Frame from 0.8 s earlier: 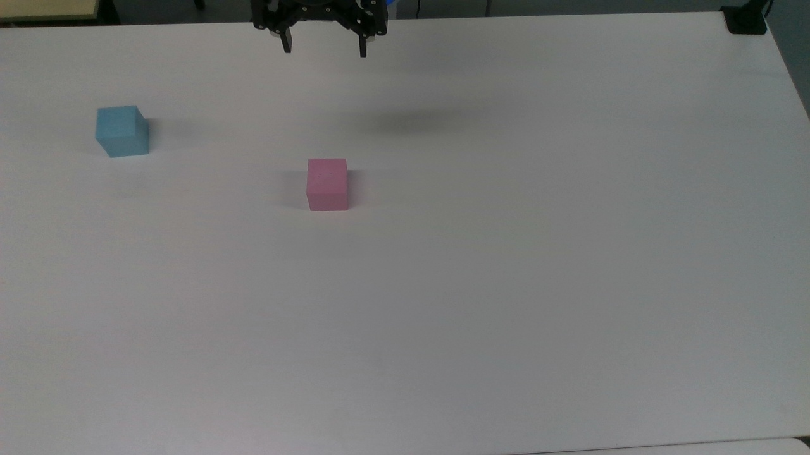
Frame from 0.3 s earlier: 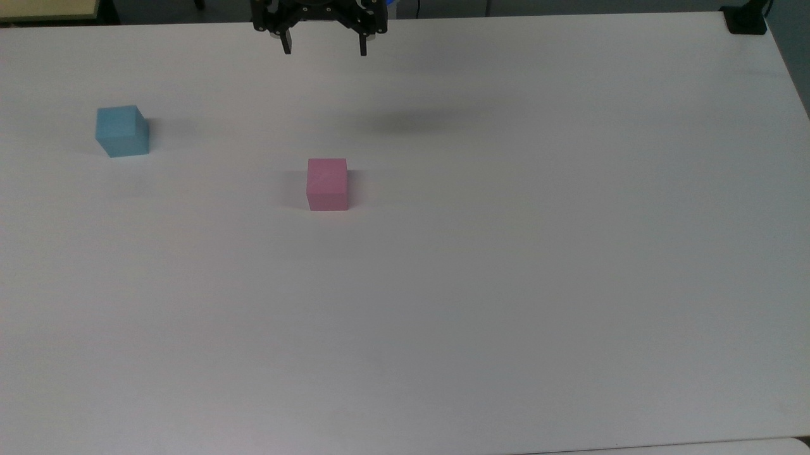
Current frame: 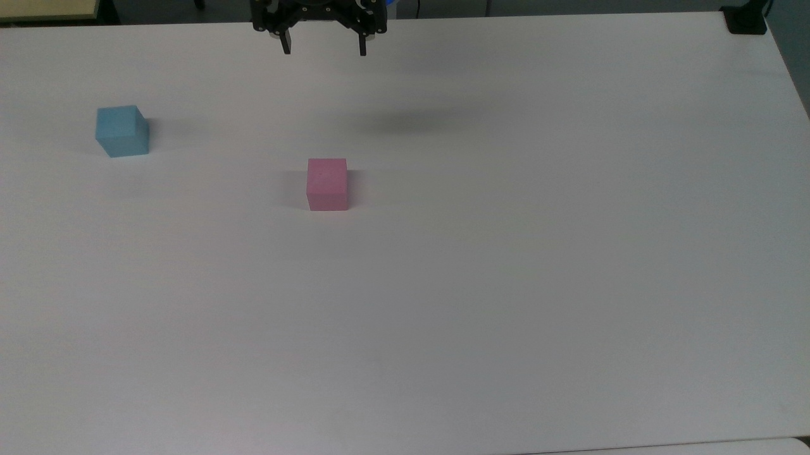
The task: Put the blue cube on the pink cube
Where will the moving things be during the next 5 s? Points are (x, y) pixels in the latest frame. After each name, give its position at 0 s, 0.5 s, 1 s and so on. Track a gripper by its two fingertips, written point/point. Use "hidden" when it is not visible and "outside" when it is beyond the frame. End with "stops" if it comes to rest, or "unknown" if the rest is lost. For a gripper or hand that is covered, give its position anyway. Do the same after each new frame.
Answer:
blue cube: (123, 130) (123, 130) (123, 130) (123, 130) (123, 130) (115, 135) (168, 142) (258, 155) (315, 161) (323, 161) (325, 163)
gripper: (290, 50)/(361, 53) (212, 52)/(281, 51) (117, 94)/(179, 96) (93, 115)/(152, 115) (83, 123)/(139, 123) (93, 136)/(133, 136) (147, 144)/(186, 144) (260, 162)/(300, 163) (301, 167)/(340, 167) (293, 160)/(351, 160) (306, 115)/(369, 115)

